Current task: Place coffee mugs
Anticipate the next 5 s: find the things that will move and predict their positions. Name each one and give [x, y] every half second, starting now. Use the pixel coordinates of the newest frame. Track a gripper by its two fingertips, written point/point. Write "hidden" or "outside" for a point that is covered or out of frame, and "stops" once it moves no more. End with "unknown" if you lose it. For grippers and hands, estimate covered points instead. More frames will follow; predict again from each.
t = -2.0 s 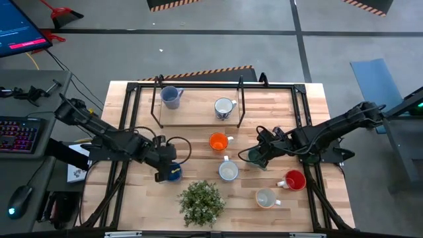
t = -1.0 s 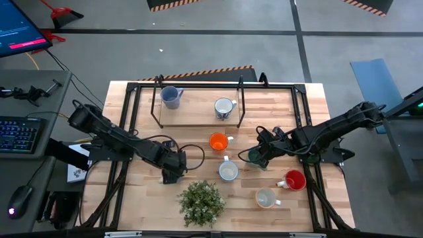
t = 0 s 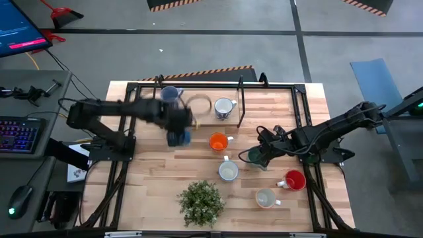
blue mug with white handle: [180, 138] [173, 109] [173, 114] [170, 117] [170, 115] stops
robot's left gripper: [181, 127]/[181, 127] [173, 101]/[173, 101] [173, 107]/[173, 107] [169, 110]/[169, 110] [169, 107]/[169, 107] [168, 105]/[168, 107] [168, 100]/[169, 102] [172, 120]/[172, 122] [156, 164]/[157, 166] stops

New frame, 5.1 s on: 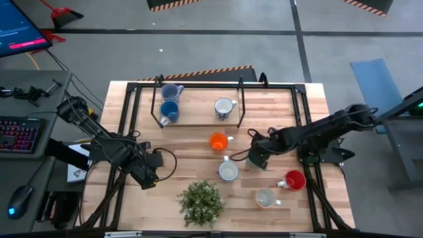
green mug: [256, 158] [251, 155] [230, 120] [199, 95] [198, 105] [197, 116] [198, 116] [198, 116] stops
robot's left gripper: [156, 166]/[157, 168] [159, 165]/[159, 167] [160, 163]/[161, 165] [162, 161]/[162, 163] [162, 161]/[163, 163] stops
robot's right gripper: [258, 151]/[260, 148] [252, 147]/[252, 147] [237, 111]/[237, 111] [203, 87]/[203, 87] [197, 104]/[197, 104] [198, 109]/[198, 109] [199, 109]/[199, 109] [200, 109]/[200, 109] [198, 108]/[199, 107] [195, 105]/[197, 103] [196, 105]/[198, 102]

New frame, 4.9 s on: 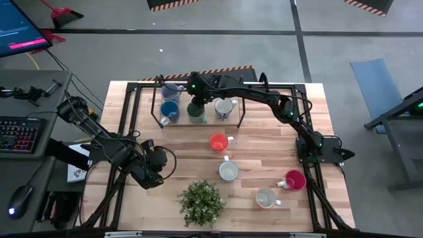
green mug: [196, 113] [196, 113] [196, 113] hidden hidden hidden [197, 102] [197, 101] [197, 100] [195, 100] [192, 99]
robot's right gripper: [194, 102]/[196, 100] [200, 115]/[201, 112] [197, 124]/[198, 121] [197, 129]/[198, 126] [194, 126]/[195, 122] [194, 117]/[195, 114] [192, 110]/[193, 107] [205, 110]/[206, 107] [207, 103]/[208, 101] [204, 103]/[205, 100] [199, 103]/[200, 101]

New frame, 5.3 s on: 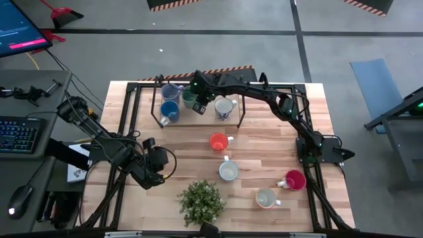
white patterned mug: [224, 108] [224, 108] [224, 108] [224, 108] hidden hidden hidden [227, 95] [228, 94] [229, 92] hidden
robot's right gripper: [199, 101]/[200, 99] [199, 97]/[200, 95] [209, 96]/[211, 94] [217, 115]/[218, 113] [223, 125]/[224, 123] [222, 122]/[222, 122] [223, 116]/[223, 115] [223, 109]/[223, 109] [223, 104]/[223, 104] [223, 102]/[223, 101] [222, 100]/[222, 99]

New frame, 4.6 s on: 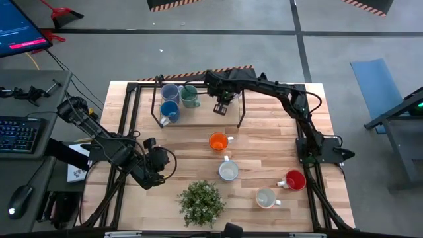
red mug with white handle: [293, 180] [293, 180] [293, 180] [293, 180] [293, 180] [293, 180] [293, 180] [293, 180] [293, 180] [286, 177] [273, 162]
robot's right gripper: [223, 101]/[223, 101] [221, 101]/[221, 101] [225, 119]/[225, 119] [237, 132]/[237, 132] [252, 146]/[252, 146] [287, 162]/[287, 162] [296, 171]/[297, 168] [297, 175]/[300, 168] [293, 178]/[297, 171] [290, 171]/[290, 171] [278, 157]/[278, 157]

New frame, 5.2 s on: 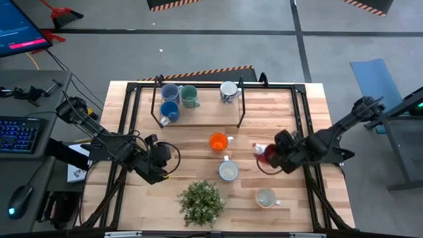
red mug with white handle: [268, 154] [245, 116] [222, 98] [224, 103] [229, 110] stops
robot's right gripper: [271, 147]/[271, 147] [252, 105]/[252, 105] [224, 87]/[224, 87] [225, 94]/[225, 94] [229, 104]/[229, 104] [230, 104]/[230, 104] stops

